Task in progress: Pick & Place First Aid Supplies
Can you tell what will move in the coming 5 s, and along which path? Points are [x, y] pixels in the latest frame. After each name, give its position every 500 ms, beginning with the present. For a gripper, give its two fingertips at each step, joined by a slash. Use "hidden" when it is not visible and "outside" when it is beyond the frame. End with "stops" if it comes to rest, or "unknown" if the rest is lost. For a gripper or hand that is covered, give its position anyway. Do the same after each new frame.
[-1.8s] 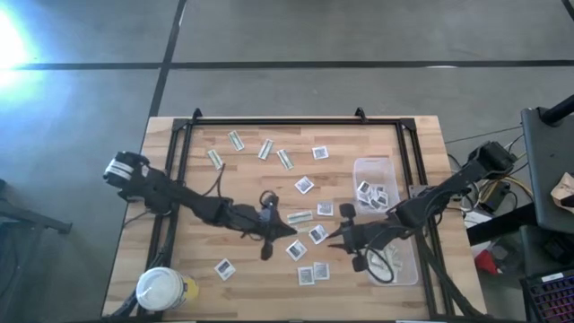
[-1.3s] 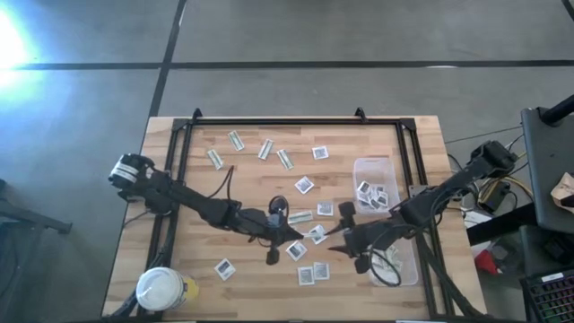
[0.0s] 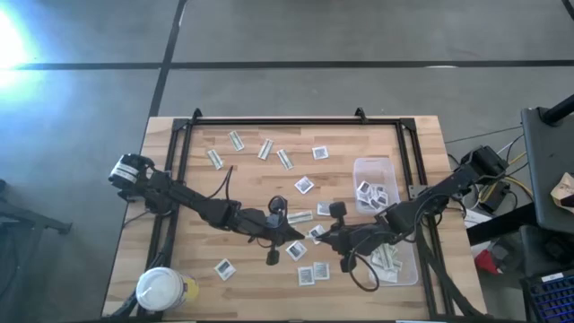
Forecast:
wrapped adhesive bandage: [312, 236] [333, 237] [355, 240] [377, 245] [382, 251] [382, 253] stops
robot's left gripper: [304, 238]/[304, 238] [304, 231]/[304, 237] [300, 229]/[300, 237] [299, 229]/[299, 237] [299, 229]/[299, 237] [299, 229]/[299, 237] [296, 220]/[297, 228] [287, 205]/[290, 214] [268, 205]/[272, 214] [260, 218]/[264, 228] [245, 220]/[250, 229]
robot's right gripper: [317, 238]/[317, 238] [333, 235]/[333, 235] [363, 236]/[363, 236] [395, 236]/[395, 236] [400, 263]/[400, 263] [394, 265]/[394, 265] [394, 267]/[393, 264] [396, 267]/[396, 261] [386, 244]/[385, 241] [378, 234]/[378, 230] [376, 234]/[376, 230]

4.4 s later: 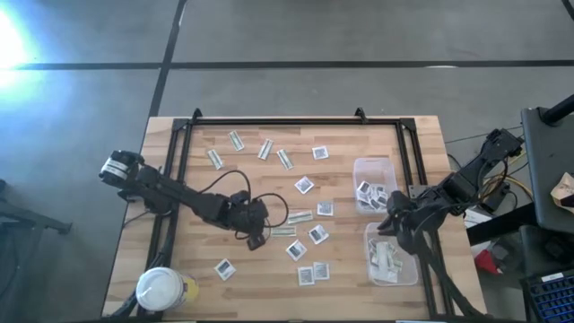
robot's left gripper: [260, 217]/[264, 226] [246, 221]/[251, 231] [255, 214]/[259, 224] [256, 213]/[258, 223] [256, 214]/[258, 224] [251, 213]/[254, 221] [249, 215]/[250, 217] [255, 216]/[255, 216] [269, 222]/[269, 222] [267, 225]/[267, 225] [266, 224]/[267, 231]

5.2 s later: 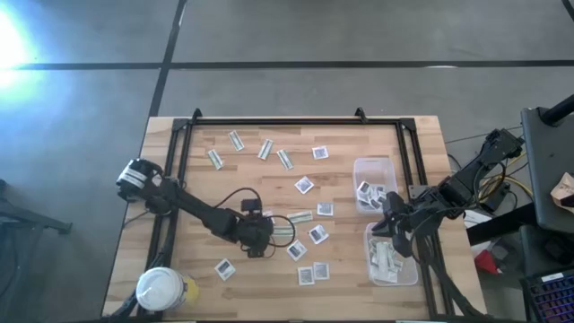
robot's left gripper: [266, 222]/[267, 232] [263, 217]/[265, 226] [261, 223]/[261, 224] [265, 222]/[265, 222] [268, 221]/[268, 221] [267, 214]/[268, 216] [265, 218]/[269, 226] [275, 228]/[278, 238] [294, 213]/[298, 223] [291, 205]/[294, 215] [288, 204]/[292, 214]
robot's right gripper: [373, 235]/[373, 231] [373, 234]/[373, 231] [372, 235]/[372, 233] [371, 237]/[371, 234] [357, 249]/[357, 246] [347, 258]/[346, 255] [337, 250]/[337, 247] [333, 246]/[333, 243] [327, 239]/[328, 232] [325, 233]/[327, 228] [324, 233]/[326, 227]

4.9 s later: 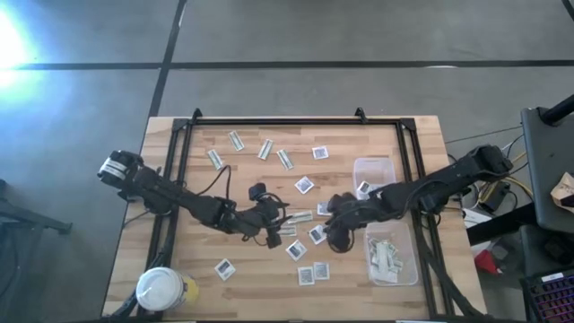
square alcohol wipe packet: [318, 234] [318, 234] [318, 234] [318, 234] [318, 234] [317, 233] [322, 232] [332, 230] [348, 202] [366, 168] [375, 175]
robot's right gripper: [324, 231]/[326, 225] [326, 237]/[329, 232] [324, 238]/[327, 232] [326, 231]/[329, 226] [324, 232]/[327, 227] [324, 233]/[326, 229] [324, 231]/[324, 231] [335, 231]/[335, 231] [354, 200]/[354, 200] [373, 168]/[373, 168] [383, 178]/[383, 178]

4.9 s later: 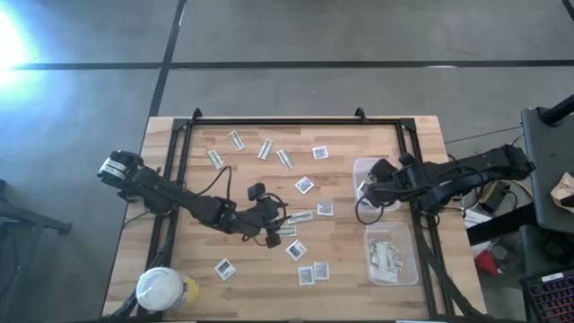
square alcohol wipe packet: [375, 175] hidden hidden hidden hidden hidden hidden hidden hidden hidden [381, 190]
robot's left gripper: [288, 204]/[291, 214] [287, 205]/[291, 215] [285, 206]/[289, 216] [283, 233]/[282, 243] [279, 232]/[278, 242] [286, 219]/[285, 229] [294, 213]/[293, 222] [292, 213]/[291, 222] [289, 213]/[289, 221] [289, 217]/[289, 219] [296, 221]/[296, 221]
robot's right gripper: [381, 175]/[381, 175] [387, 184]/[387, 184] [382, 183]/[386, 180] [363, 193]/[366, 189] [361, 199]/[363, 196] [361, 199]/[363, 196] [362, 199]/[364, 196] [362, 200]/[364, 197] [363, 199]/[364, 197] [363, 200]/[364, 197] [358, 227]/[359, 224]

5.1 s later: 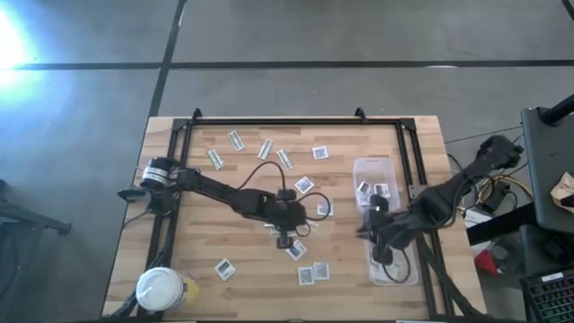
wrapped adhesive bandage: [308, 222] [326, 243] [327, 245] [328, 245] [329, 244] [333, 243] [347, 243] [366, 244] [385, 248] [392, 248] [389, 254]
robot's left gripper: [299, 224]/[299, 224] [317, 241]/[317, 241] [320, 245]/[320, 245] [321, 245]/[321, 245] [322, 245]/[322, 245] [322, 241]/[321, 248] [321, 236]/[319, 247] [317, 240]/[314, 251] [314, 235]/[311, 246] [314, 234]/[312, 246] [309, 231]/[307, 242]
robot's right gripper: [358, 235]/[358, 233] [346, 261]/[344, 256] [337, 260]/[334, 251] [334, 252]/[331, 244] [334, 244]/[334, 244] [345, 237]/[345, 237] [359, 236]/[359, 236] [385, 242]/[385, 242] [403, 246]/[403, 246] [410, 250]/[410, 250] [406, 255]/[406, 255]

